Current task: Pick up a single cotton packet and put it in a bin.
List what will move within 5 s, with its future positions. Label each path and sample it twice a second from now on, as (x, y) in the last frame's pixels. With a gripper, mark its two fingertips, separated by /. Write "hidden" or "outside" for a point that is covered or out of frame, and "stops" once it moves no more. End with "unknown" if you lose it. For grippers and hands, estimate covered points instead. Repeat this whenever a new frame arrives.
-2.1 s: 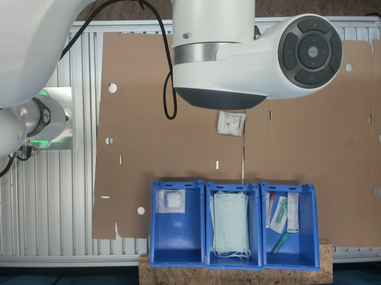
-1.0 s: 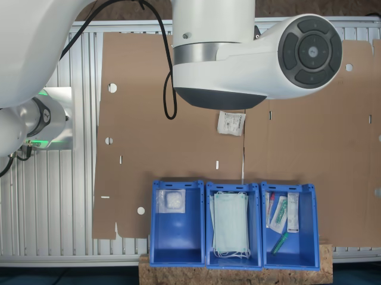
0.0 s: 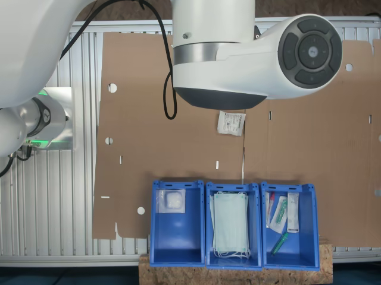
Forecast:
gripper: (259, 70)/(224, 88) (259, 70)/(224, 88) (259, 70)/(224, 88) (259, 75)/(224, 92) (255, 86)/(222, 101) (247, 97)/(216, 111) (244, 108)/(216, 120) (246, 115)/(219, 126) (245, 116)/(219, 126) (240, 118)/(215, 126) (241, 119)/(217, 126)

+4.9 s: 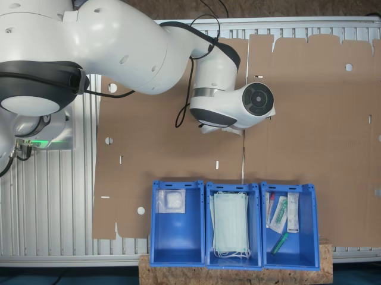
gripper: (240, 119)/(216, 126) (241, 118)/(218, 125) (242, 118)/(218, 125) (243, 120)/(219, 127) (243, 121)/(219, 128) (243, 121)/(219, 128) (239, 122)/(223, 127) (234, 124)/(228, 125) (234, 123)/(230, 124) (243, 113)/(238, 114) (245, 120)/(240, 122)

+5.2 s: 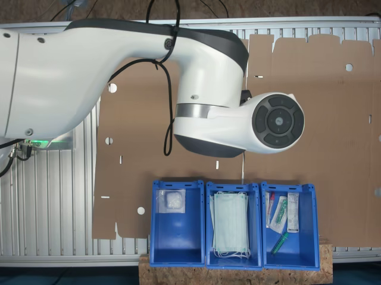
gripper: (239, 130)/(234, 131) (208, 183)/(203, 185) (177, 226)/(172, 227) (174, 236)/(169, 237) (177, 237)/(172, 238) (177, 238)/(173, 239) (184, 237)/(168, 241) (191, 235)/(160, 243) stops

